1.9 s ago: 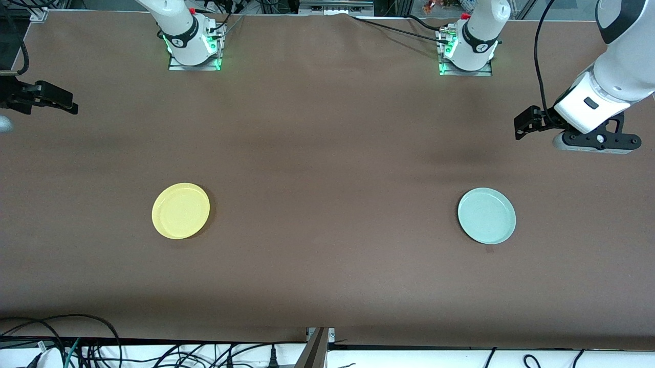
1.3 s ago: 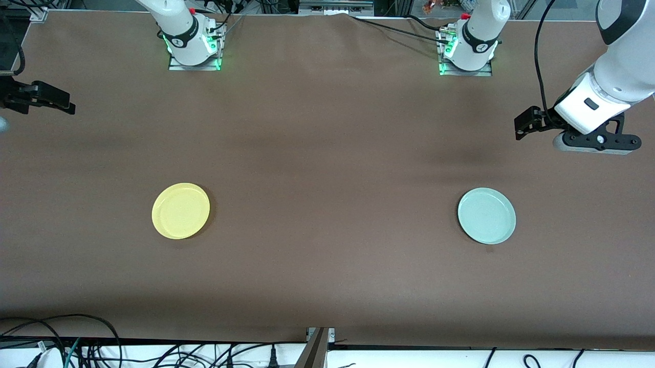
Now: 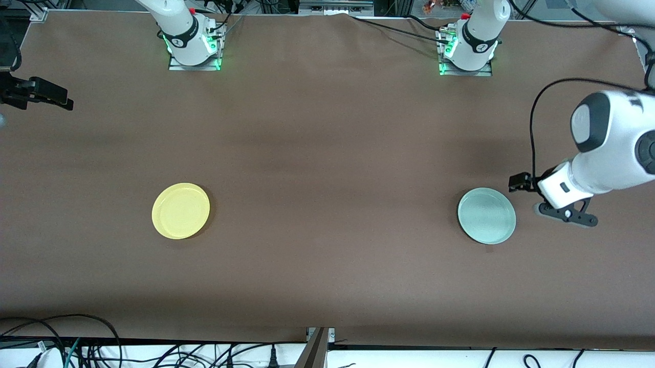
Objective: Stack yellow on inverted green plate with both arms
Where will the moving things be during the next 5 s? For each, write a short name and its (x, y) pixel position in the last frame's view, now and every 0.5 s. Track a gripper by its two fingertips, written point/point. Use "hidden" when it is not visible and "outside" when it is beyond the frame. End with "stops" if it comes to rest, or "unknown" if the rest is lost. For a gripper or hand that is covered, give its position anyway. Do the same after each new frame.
green plate: (486, 216) (486, 216) (486, 216) (486, 215) (483, 213) (482, 204) (485, 193) (463, 179) (443, 172) (419, 174) (413, 172)
robot's left gripper: (512, 188)/(544, 197) (507, 207)/(534, 219) (496, 217)/(521, 230) (502, 224)/(513, 230) (504, 225)/(508, 228) (507, 224)/(508, 224) (513, 215)/(514, 215) (489, 198)/(490, 199) (456, 183)/(457, 183) (426, 173)/(427, 173) (419, 168)/(419, 168)
robot's right gripper: (27, 105)/(70, 106) (28, 105)/(70, 106) (28, 105)/(70, 106) (28, 105)/(70, 106) (27, 105)/(70, 106) (28, 105)/(70, 106) (28, 105)/(70, 106) (31, 108)/(72, 109) (32, 112)/(73, 113) (36, 117)/(76, 120) (45, 123)/(83, 126)

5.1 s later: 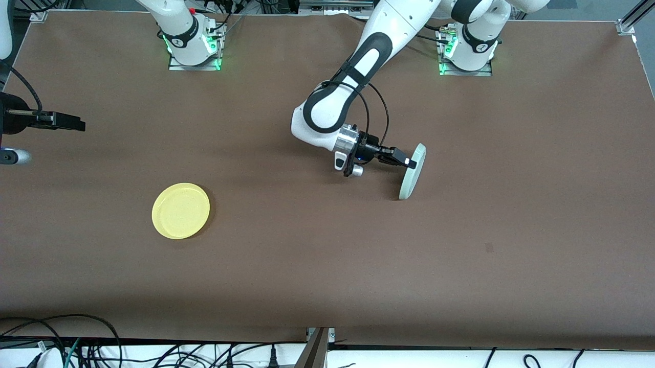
green plate: (412, 172) (403, 168) (393, 176) stops
yellow plate: (181, 211) (181, 211) (181, 211) (181, 211) (181, 211) (181, 211) (181, 211) (183, 211) (229, 212) (306, 208) (350, 200)
robot's left gripper: (416, 165)/(416, 165) (397, 161)/(405, 159) (358, 159)/(382, 157) (373, 172)/(406, 172) (449, 190)/(489, 192) (502, 182)/(545, 185) (537, 176)/(577, 177) (528, 146)/(567, 147) (530, 142)/(570, 143) stops
robot's right gripper: (44, 124)/(82, 127) (43, 124)/(81, 127) (42, 130)/(79, 134) (86, 176)/(118, 179) (124, 196)/(151, 200) (136, 202)/(159, 207) (143, 203)/(160, 207) (155, 205)/(161, 206) (184, 209)/(185, 209) (273, 198)/(273, 199) (351, 179)/(352, 179)

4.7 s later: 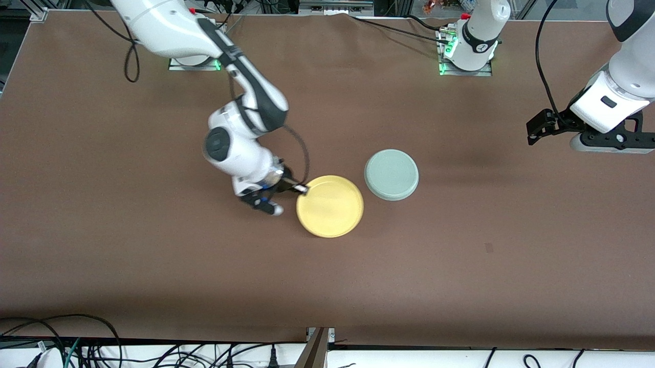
yellow plate: (330, 206) (360, 197) (390, 187) (396, 180) (397, 175) (395, 171) stops
robot's right gripper: (304, 193)/(305, 194) (365, 174)/(366, 174) (372, 172)/(372, 172) (373, 170)/(373, 171) (373, 163)/(374, 163) (372, 158)/(372, 158) (370, 158)/(373, 159) (352, 166)/(371, 173) (284, 191)/(310, 198) (180, 198)/(209, 200) (92, 172)/(127, 175)

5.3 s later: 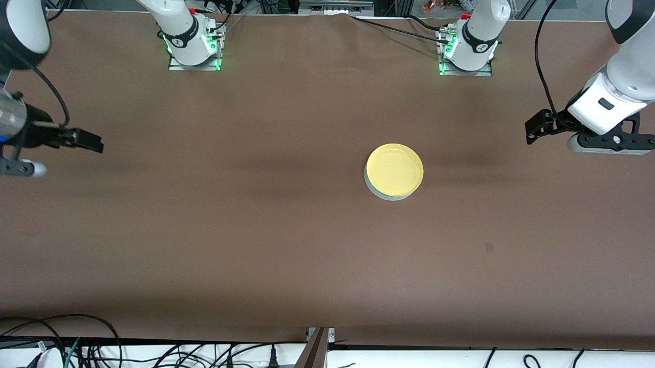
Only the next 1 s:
robot's right gripper: (60, 145)/(99, 149) (31, 118)/(74, 123) (25, 108)/(68, 115)

